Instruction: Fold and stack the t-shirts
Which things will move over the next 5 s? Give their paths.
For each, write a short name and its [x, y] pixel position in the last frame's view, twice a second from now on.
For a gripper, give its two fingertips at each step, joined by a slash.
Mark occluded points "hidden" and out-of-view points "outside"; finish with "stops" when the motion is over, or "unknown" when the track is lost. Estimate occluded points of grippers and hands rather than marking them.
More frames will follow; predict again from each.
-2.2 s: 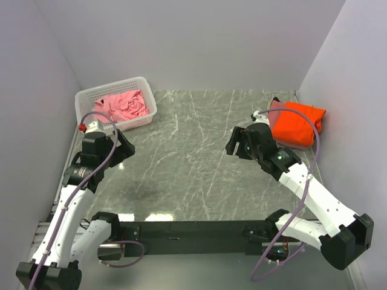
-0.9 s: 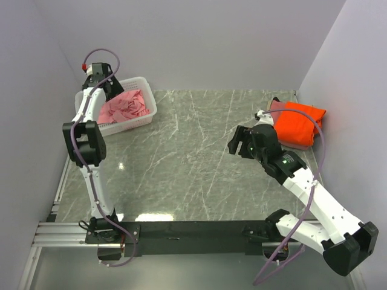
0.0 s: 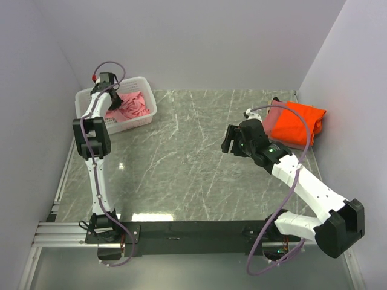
pink t-shirt: [123, 107] [129, 90] [146, 132] [163, 174] [163, 178] [162, 177] [161, 177] [165, 176] [168, 176] stops
robot's left gripper: [117, 107]/[117, 107] [124, 58]/[124, 58] [142, 57]/[142, 57] [135, 135]/[145, 127] [123, 169]/[139, 156] [128, 175]/[144, 163] [128, 177]/[144, 163] [127, 173]/[144, 161] [151, 167]/[166, 164] [155, 174]/[167, 173] [153, 182]/[164, 180]
robot's right gripper: [223, 145]/[238, 148] [221, 145]/[236, 147] [228, 145]/[243, 148] [222, 154]/[237, 156] [197, 187]/[209, 184] [163, 212]/[173, 204] [168, 216]/[176, 208] [203, 199]/[203, 199] [216, 188]/[216, 188] stops

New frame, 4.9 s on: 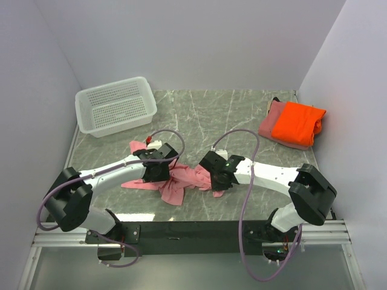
pink t-shirt: [169, 176] [169, 176] [169, 176] [169, 176] [170, 176] [171, 177] [172, 177] [169, 173] [157, 170] stops
robot's left gripper: [151, 179]/[163, 178] [156, 185]/[167, 184] [157, 186]/[163, 186] [157, 183]/[163, 182] [158, 181]/[159, 181] [151, 177]/[153, 177] [150, 179]/[152, 179] [147, 160]/[147, 160] [105, 146]/[105, 146] stops
robot's right gripper: [218, 189]/[218, 189] [218, 189]/[218, 189] [218, 189]/[218, 189] [218, 189]/[218, 189] [218, 189]/[218, 189] [225, 185]/[225, 185] [226, 184]/[226, 184] [225, 177]/[225, 177] [215, 180]/[221, 179] [189, 177]/[195, 176] [174, 178]/[180, 176]

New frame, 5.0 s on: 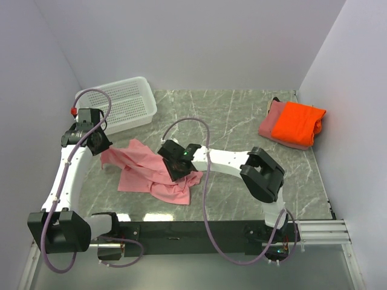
pink t-shirt: [155, 171] [155, 171] [156, 170] [158, 169] [158, 170] [158, 170] [158, 170] [159, 170] [161, 167] [169, 142] [180, 127]
robot's left gripper: [104, 148]/[104, 148] [103, 150]/[103, 150] [101, 142]/[101, 142] [105, 148]/[105, 148] [106, 152]/[106, 152] [106, 154]/[106, 154] [105, 156]/[105, 156] [105, 156]/[105, 156] [106, 156]/[106, 156] [101, 105]/[101, 105] [113, 93]/[113, 93]
robot's right gripper: [174, 178]/[180, 176] [181, 176]/[181, 176] [199, 154]/[199, 154] [208, 152]/[209, 151] [198, 162]/[206, 160] [202, 159]/[211, 158] [200, 162]/[207, 162] [209, 164]/[209, 164] [220, 156]/[220, 156] [243, 99]/[243, 99] [265, 95]/[265, 95]

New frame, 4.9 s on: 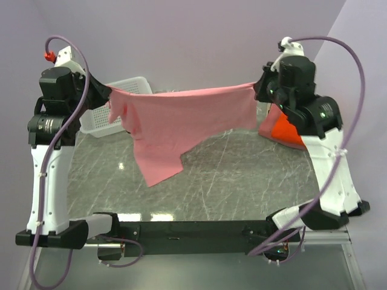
pink t-shirt: [175, 123] [195, 139] [208, 181] [205, 152] [208, 107] [216, 152] [212, 188] [208, 190] [207, 190] [207, 190] [209, 185]
robot's left gripper: [110, 88]/[110, 88] [92, 109]/[92, 109] [113, 109]/[113, 109] [140, 78]/[140, 78] [126, 57]/[126, 57] [93, 103]/[93, 103] [154, 114]/[154, 114] [168, 113]/[186, 115] [152, 150]/[171, 146] [155, 163]/[173, 159] [166, 152]/[183, 148]
robot's right gripper: [257, 85]/[257, 85] [303, 124]/[303, 124] [297, 123]/[297, 123] [268, 92]/[268, 92] [302, 78]/[302, 78] [350, 123]/[350, 123] [286, 119]/[286, 119] [254, 116]/[262, 118] [241, 131]/[250, 133] [224, 152]/[232, 153] [223, 148]/[230, 149]

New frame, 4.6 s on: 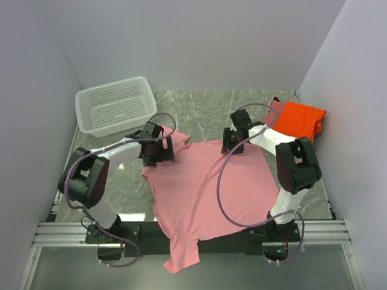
pink t-shirt: [207, 190] [210, 184] [212, 179] [212, 179] [212, 179] [212, 179] [211, 179] [210, 179] [208, 179] stops
robot's left gripper: [156, 164]/[174, 160] [168, 146]/[185, 143] [154, 134]/[171, 130] [148, 176]/[155, 173] [149, 180]/[156, 177] [152, 185]/[157, 183] [157, 186]/[158, 186] [149, 189]/[149, 189] [138, 190]/[138, 190] [125, 189]/[138, 181] [152, 167]/[165, 161]
robot's right gripper: [223, 152]/[230, 153] [224, 146]/[231, 148] [224, 139]/[231, 141] [225, 132]/[233, 134] [225, 138]/[233, 140] [226, 140]/[234, 142] [226, 141]/[234, 143] [227, 142]/[235, 144] [225, 145]/[232, 147] [224, 148]/[232, 149] [225, 155]/[232, 157]

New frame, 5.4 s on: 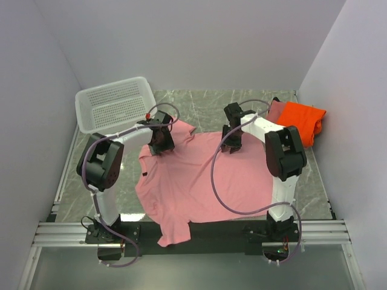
pink t-shirt: [207, 177] [203, 160] [201, 154] stops
robot's left gripper: [160, 154]/[171, 150] [161, 131]/[172, 128] [162, 125]/[179, 122] [150, 155]/[167, 149] [132, 196]/[143, 184] [136, 206]/[143, 195] [140, 205]/[145, 197] [141, 200]/[141, 200] [134, 193]/[134, 193] stops
robot's right gripper: [223, 151]/[230, 152] [221, 140]/[227, 141] [222, 131]/[230, 133] [228, 135]/[236, 137] [233, 154]/[241, 156] [232, 155]/[241, 157] [233, 158]/[242, 160] [250, 174]/[259, 178] [259, 183]/[269, 191] [263, 190]/[270, 196] [265, 194]/[269, 196]

